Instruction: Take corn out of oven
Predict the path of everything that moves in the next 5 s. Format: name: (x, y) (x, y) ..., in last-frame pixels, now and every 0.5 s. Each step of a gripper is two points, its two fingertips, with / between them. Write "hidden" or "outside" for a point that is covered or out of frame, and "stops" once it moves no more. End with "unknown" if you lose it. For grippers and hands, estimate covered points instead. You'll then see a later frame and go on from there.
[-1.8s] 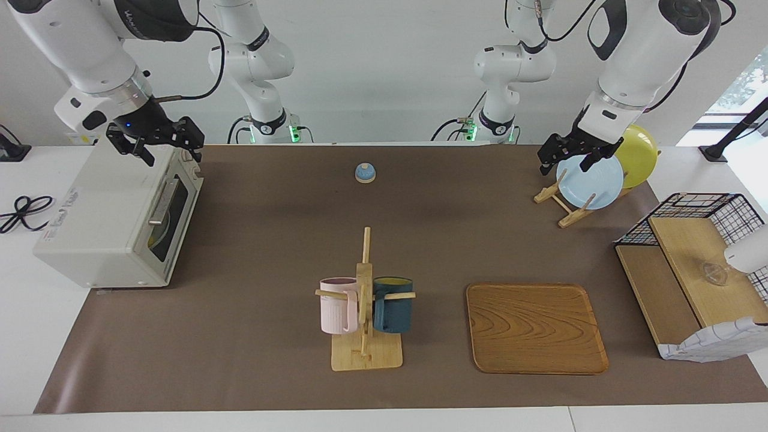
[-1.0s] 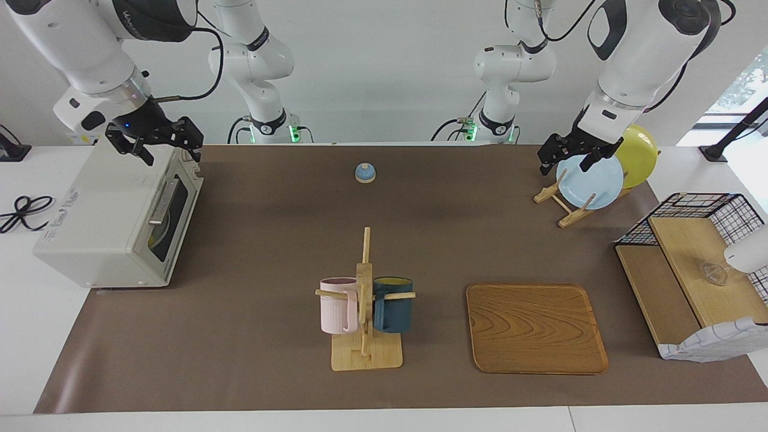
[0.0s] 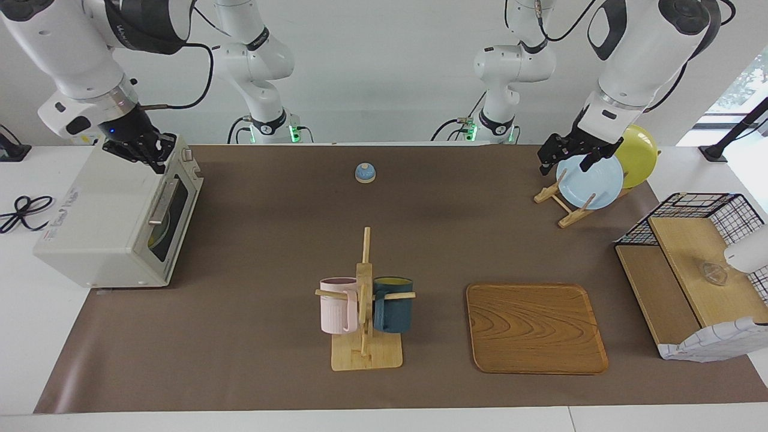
toaster oven door: (172, 220) (172, 220) (172, 220) (172, 220) (173, 220) (179, 220) (192, 223) (201, 229) (207, 234) stops
robot's right gripper: (160, 170)/(160, 170) (164, 185)/(165, 185) (161, 192)/(162, 192) (157, 197)/(158, 197) (160, 201)/(160, 201) (177, 204)/(177, 204) (212, 216)/(213, 216) (233, 233)/(233, 233) (239, 239)/(239, 239) (248, 240)/(248, 240) (258, 233)/(267, 234)

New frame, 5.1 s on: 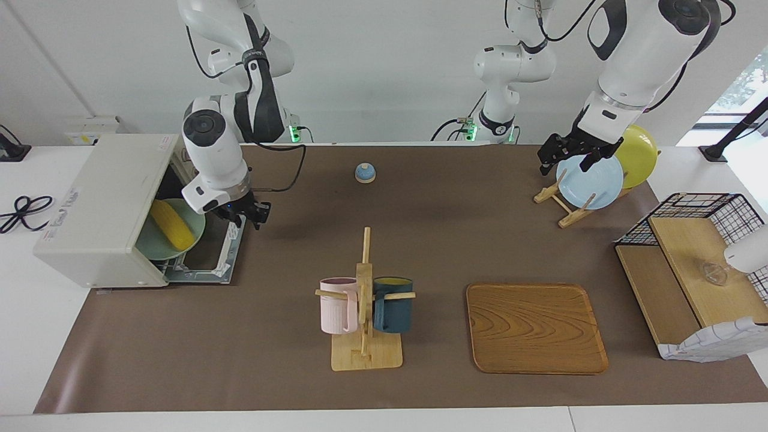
green plate: (168, 229) (168, 229) (168, 229) (174, 226) (200, 218) (270, 206) (316, 214) (362, 221) (378, 226) stops
yellow corn cob: (170, 224) (170, 224) (170, 224) (176, 222) (199, 213) (261, 206) (308, 214) (354, 221) (372, 226) stops
robot's right gripper: (242, 226)/(256, 227) (191, 214)/(219, 219) (191, 223)/(212, 224) (206, 223)/(207, 223) (236, 207)/(236, 207) (313, 199)/(314, 199) (379, 225)/(380, 226) (406, 222)/(407, 222) (408, 231)/(410, 231) (402, 224)/(427, 227) (363, 214)/(395, 217)

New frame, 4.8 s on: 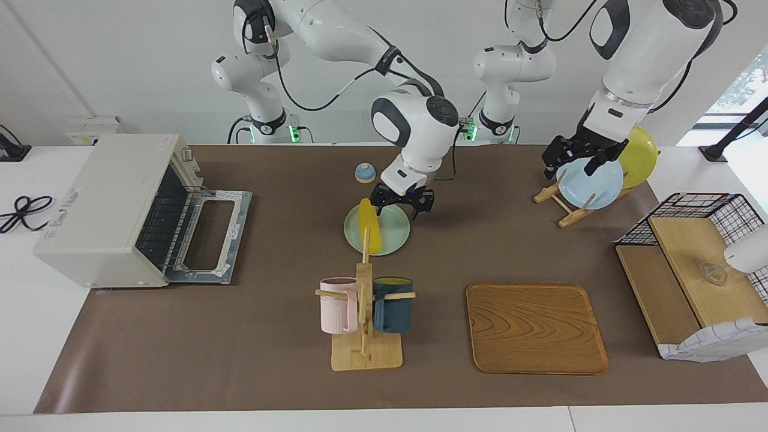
toaster oven door: (210, 236) (210, 236) (210, 236) (210, 236) (210, 236) (210, 236) (210, 236) (206, 232) (189, 224) (173, 220) (172, 220)
yellow corn cob: (371, 227) (371, 227) (371, 227) (371, 227) (371, 227) (371, 227) (372, 227) (378, 229) (415, 241) (484, 263) (521, 300)
robot's left gripper: (553, 175)/(590, 171) (524, 176)/(562, 174) (452, 194)/(488, 192) (385, 222)/(418, 221) (366, 224)/(398, 225) (357, 222)/(388, 224) (356, 225)/(385, 226) (362, 227)/(379, 228) (401, 235)/(420, 234) (480, 262)/(499, 260) (509, 300)/(528, 297)
robot's right gripper: (378, 214)/(411, 218) (327, 216)/(343, 218) (304, 228)/(304, 228) (287, 232)/(288, 232) (260, 242)/(260, 242) (253, 242)/(253, 242) (249, 237)/(249, 237) (243, 230)/(243, 230) (204, 206)/(204, 206) (163, 195)/(163, 195) (173, 159)/(175, 159)

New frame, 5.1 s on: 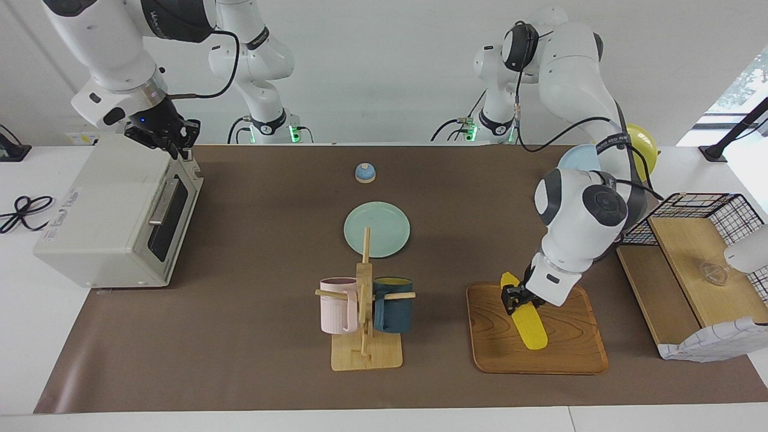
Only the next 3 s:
yellow corn cob: (524, 311) (538, 330) (542, 336) stops
robot's left gripper: (513, 311)/(533, 308) (528, 331)/(547, 328) (531, 337)/(550, 335) (529, 338)/(557, 336) (544, 299)/(582, 296) (557, 218)/(597, 214) (547, 171)/(584, 166)
robot's right gripper: (176, 155)/(184, 155) (159, 157)/(202, 155) stops

